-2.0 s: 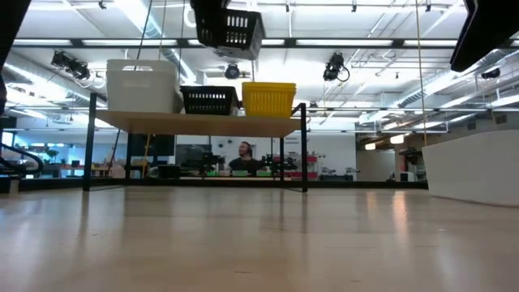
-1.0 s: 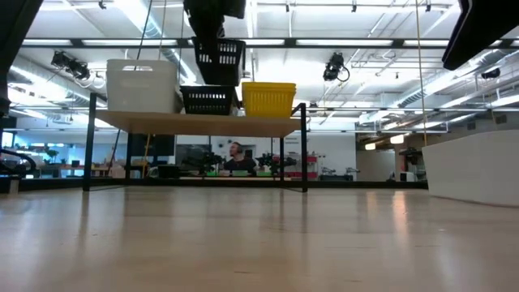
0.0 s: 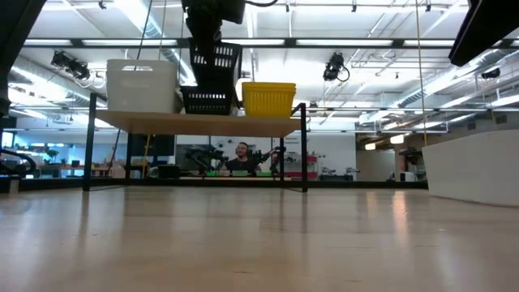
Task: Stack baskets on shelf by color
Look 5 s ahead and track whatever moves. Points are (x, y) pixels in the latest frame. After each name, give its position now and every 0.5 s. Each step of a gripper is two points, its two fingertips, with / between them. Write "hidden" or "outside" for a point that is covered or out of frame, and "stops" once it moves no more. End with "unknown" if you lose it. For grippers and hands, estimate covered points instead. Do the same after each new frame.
black slotted basket: (216, 67) (214, 30) (212, 30) (210, 55) (210, 73) (211, 83) (209, 98) stops
robot's left gripper: (210, 65)/(210, 65) (212, 22)/(212, 21) (197, 32)/(197, 32) (203, 57)/(203, 57) (209, 81)/(209, 80) (210, 84)/(209, 84) (210, 84)/(209, 83) (215, 82)/(215, 79) (210, 97)/(209, 96) stops

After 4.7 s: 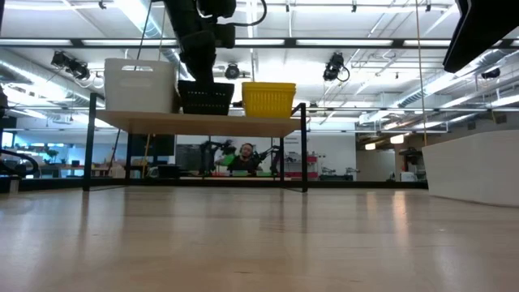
robot's left gripper: (213, 96)/(213, 95) (213, 96)/(213, 95) (213, 95)/(212, 95) (212, 95)/(211, 94) (216, 80)/(216, 79) (212, 41)/(211, 37) (261, 40)/(258, 35) (281, 40)/(276, 36) (268, 51)/(259, 44) (273, 43)/(266, 34) (276, 40)/(270, 30)
robot's right gripper: (450, 72)/(447, 70) (447, 71)/(445, 69) (447, 71)/(445, 69) (446, 71)/(444, 68) (446, 71)/(444, 68) (447, 71)/(444, 68) (462, 82)/(457, 77) outside outside outside outside

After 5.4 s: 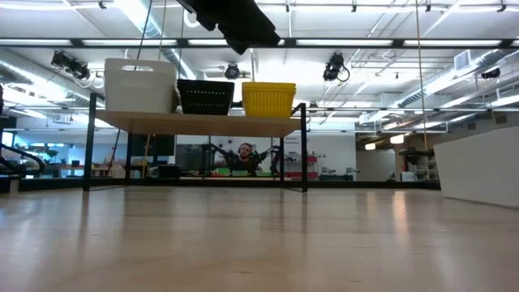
white plastic basket: (491, 168) (465, 144) (381, 136) (360, 165) (360, 165) (359, 164) (355, 158) (344, 164) (313, 115) (278, 52) (235, 13)
robot's left gripper: (276, 41)/(270, 31) (276, 40)/(270, 30) (276, 40)/(270, 30) (277, 31)/(271, 19) (306, 33)/(298, 22) (318, 99)/(309, 92) (319, 138)/(312, 136) (321, 143)/(320, 143) (333, 95)/(333, 95) (288, 13)/(288, 13) outside
robot's right gripper: outside (471, 135)/(470, 135) (349, 107)/(349, 108) (357, 89)/(351, 99) (478, 81)/(470, 93) (499, 84)/(491, 92) (497, 88)/(489, 95) (490, 87)/(483, 94) (482, 88)/(474, 94) (412, 99)/(412, 95) (331, 110)/(333, 109)

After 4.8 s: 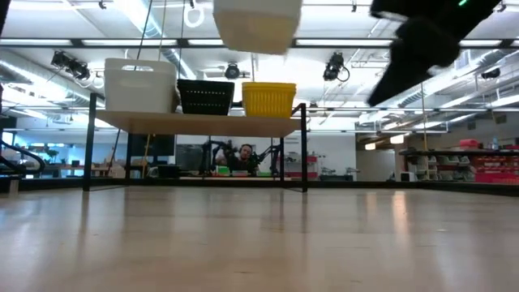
white plastic basket: (257, 15) (202, 10) (191, 13) (165, 26) (145, 36) (142, 43) (144, 49) (146, 55) (145, 62) (144, 69) (144, 75)
robot's left gripper: outside outside outside outside (144, 8)/(144, 8) (135, 22)/(135, 22) (139, 27)/(139, 27) (136, 32)/(135, 32) (140, 41)/(140, 41) (143, 42)/(141, 39) (148, 36)/(146, 31)
robot's right gripper: (371, 106)/(373, 103) (305, 108)/(306, 109) (291, 107)/(290, 108) (266, 129)/(267, 128) (259, 122)/(258, 123) (259, 121)/(258, 122) (262, 122)/(259, 124) (262, 123)/(259, 124) (263, 126)/(260, 128) stops

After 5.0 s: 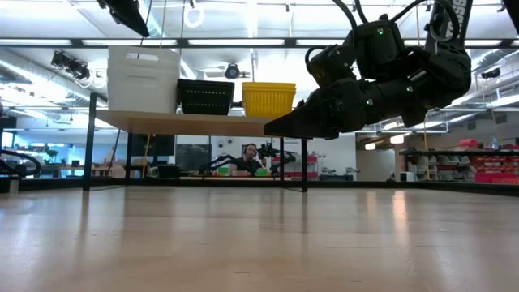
robot's left gripper: (148, 36)/(146, 31) (166, 4)/outside outside outside (155, 6)/(155, 6) (117, 12)/(117, 12) (99, 15)/(99, 15) (114, 45)/(114, 45) (117, 46)/(116, 46) (119, 64)/(119, 63) (120, 63)/(119, 63)
robot's right gripper: (263, 130)/(261, 132) (261, 130)/(261, 131) (265, 92)/(264, 98) (288, 49)/(287, 52) (317, 60)/(317, 60) (346, 75)/(346, 75) (373, 87)/(373, 87) (372, 91)/(372, 91) (371, 107)/(371, 107) (368, 90)/(367, 91) (368, 79)/(368, 80)

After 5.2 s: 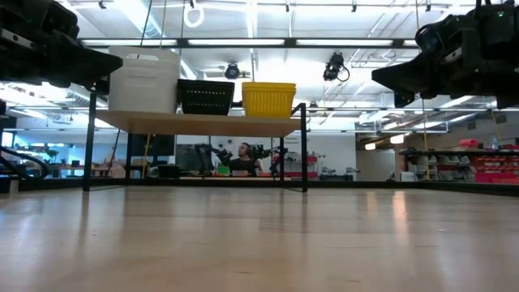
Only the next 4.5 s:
robot's right gripper: (369, 76)/(368, 76) (369, 62)/(369, 62) (392, 66)/(391, 67) (401, 75)/(400, 75) (398, 82)/(398, 82) stops

